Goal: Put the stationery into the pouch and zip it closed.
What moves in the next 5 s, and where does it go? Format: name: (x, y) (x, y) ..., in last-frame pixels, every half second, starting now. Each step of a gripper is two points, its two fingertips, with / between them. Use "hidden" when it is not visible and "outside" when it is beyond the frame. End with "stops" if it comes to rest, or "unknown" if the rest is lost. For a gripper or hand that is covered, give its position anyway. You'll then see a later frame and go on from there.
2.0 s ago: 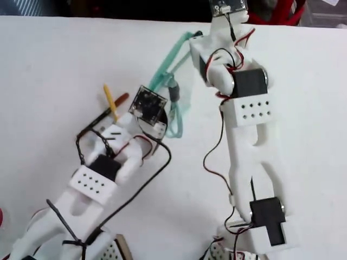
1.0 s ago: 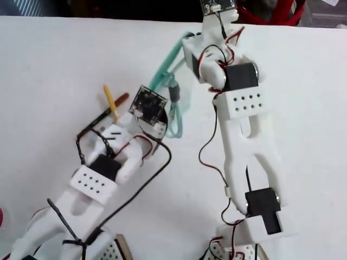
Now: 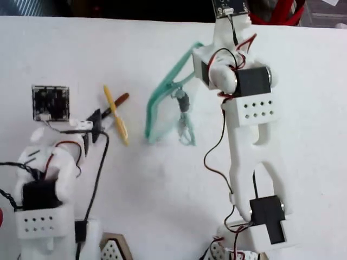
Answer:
yellow pen: (116, 115) (116, 115) (115, 114) (113, 113) (111, 95) (112, 41) (107, 54) (79, 83) (149, 39) (172, 29) (183, 47)
small pale blue stationery case: (101, 131) (101, 131) (101, 130) (100, 129) hidden hidden hidden (89, 139) hidden hidden (89, 139)
left gripper: (70, 113)/(99, 109) (85, 103)/(107, 101) (96, 107)/(111, 102) (103, 104)/(110, 100) (103, 77)/(110, 74) (104, 14)/(116, 11) (92, 24)/(114, 21) (70, 55)/(90, 57) (138, 12)/(157, 16) (161, 6)/(177, 6) (176, 26)/(189, 27)

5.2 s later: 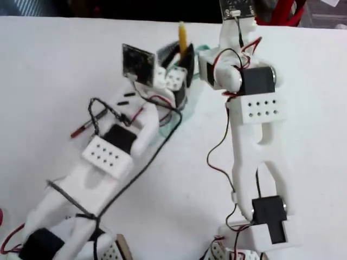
yellow pen: (184, 61) (177, 100) (172, 113) (172, 113) (172, 113) (172, 113) (172, 113) hidden hidden hidden hidden
brown and black pen: (98, 116) (98, 116) (98, 116) (98, 116) (98, 116) (99, 98) (99, 67) (127, 54) (155, 42) (183, 29) (187, 42)
left gripper: (179, 41)/(191, 43) (131, 51)/(155, 53) (95, 80)/(117, 88) (95, 99)/(111, 113) (99, 102)/(113, 117) (104, 86)/(112, 95) (105, 54)/(112, 60) (128, 42)/(137, 46) (152, 29)/(162, 32) (176, 17)/(188, 18) (178, 32)/(196, 37)

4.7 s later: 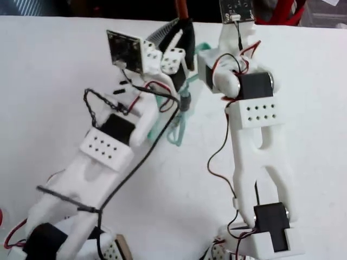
brown and black pen: (186, 32) (187, 48) hidden hidden hidden hidden hidden hidden hidden hidden hidden
small pale blue stationery case: hidden hidden hidden (89, 139) (89, 139) (89, 137) hidden hidden hidden (179, 42) (189, 39)
left gripper: (179, 18)/(191, 19) (177, 42)/(200, 48) (110, 45)/(139, 51) (89, 102)/(108, 114) (85, 121)/(104, 133) (88, 125)/(100, 133) (92, 104)/(102, 112) (116, 81)/(127, 87) (144, 58)/(158, 62) (173, 35)/(189, 37) (184, 29)/(198, 30)

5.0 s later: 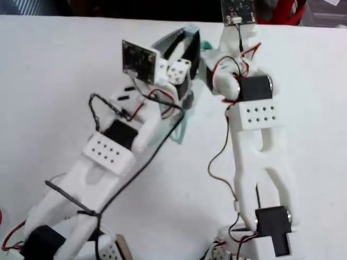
yellow pen: hidden hidden hidden (172, 113) (172, 113) (172, 113) (172, 113) (174, 111) (166, 108) (157, 104) hidden
small pale blue stationery case: (189, 39) (185, 58) hidden hidden hidden hidden hidden hidden hidden hidden hidden
translucent pouch with teal zipper: (176, 95) (175, 94) (175, 94) (175, 94) (174, 94) (174, 94) (173, 94) (172, 93) (164, 89) (157, 84) (157, 84)
left gripper: (184, 29)/(198, 30) (181, 51)/(194, 54) (155, 52)/(176, 57) (134, 60)/(161, 68) (135, 90)/(161, 104) (142, 93)/(167, 102) (146, 100)/(169, 106) (148, 103)/(163, 105) (145, 102)/(157, 103) (143, 101)/(152, 101) (143, 101)/(152, 101)
right gripper: (205, 52)/(211, 51) (203, 52)/(208, 51) (203, 52)/(209, 51) (203, 52)/(209, 51) (203, 52)/(209, 51) (203, 51)/(208, 50) (202, 51)/(207, 50) (200, 51)/(205, 50) (197, 56)/(215, 53) (191, 63)/(221, 58) (176, 72)/(202, 64)

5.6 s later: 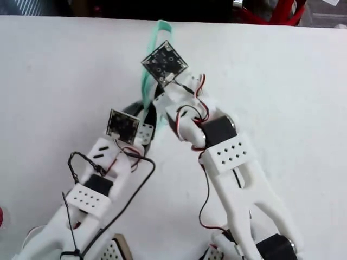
left gripper: (143, 101)/(152, 101) (143, 101)/(153, 101) (142, 90)/(158, 95) (144, 90)/(157, 95) (146, 91)/(156, 94) (146, 91)/(154, 93) (144, 90)/(151, 92) (142, 89)/(149, 92) (139, 90)/(147, 92) (139, 90)/(147, 93) (142, 92)/(149, 94)
right gripper: (159, 83)/(179, 71) (162, 88)/(181, 80) (165, 100)/(181, 89) (175, 79)/(192, 69) (185, 58)/(204, 50) (191, 49)/(213, 42) (180, 80)/(206, 74) (161, 81)/(189, 69) (159, 78)/(179, 62) (164, 63)/(173, 56) (176, 41)/(184, 33)

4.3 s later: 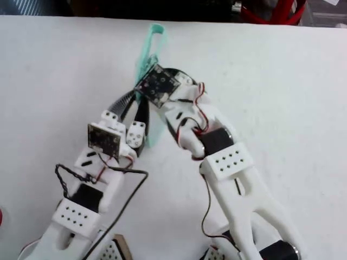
yellow pen: hidden (158, 106) (156, 108) (154, 111) (152, 114) (131, 113) hidden hidden hidden (143, 117) hidden
brown and black pen: hidden (158, 102) (155, 104) (154, 106) (152, 109) (131, 106) hidden hidden hidden (144, 112) hidden
translucent pouch with teal zipper: (153, 86) (161, 87) (158, 89) (157, 92) (157, 94) (134, 93) (96, 58) (109, 67) (140, 104) (146, 113) (147, 116)
left gripper: (136, 90)/(144, 93) (143, 90)/(150, 92) (140, 95)/(147, 97) (137, 100)/(144, 102) (135, 105)/(142, 106) (112, 99)/(119, 100) (84, 64)/(92, 65) (121, 65)/(127, 70) (176, 98)/(179, 105) (189, 118)/(199, 131) (180, 107)/(198, 125)
right gripper: (155, 74)/(164, 68) (178, 47)/(187, 38) (173, 33)/(181, 25) (178, 24)/(187, 16) (187, 15)/(195, 8) (210, 38)/(226, 33) (232, 75)/(250, 73) (233, 108)/(246, 106) (232, 126)/(240, 125) (237, 124)/(244, 122) (237, 124)/(244, 122)

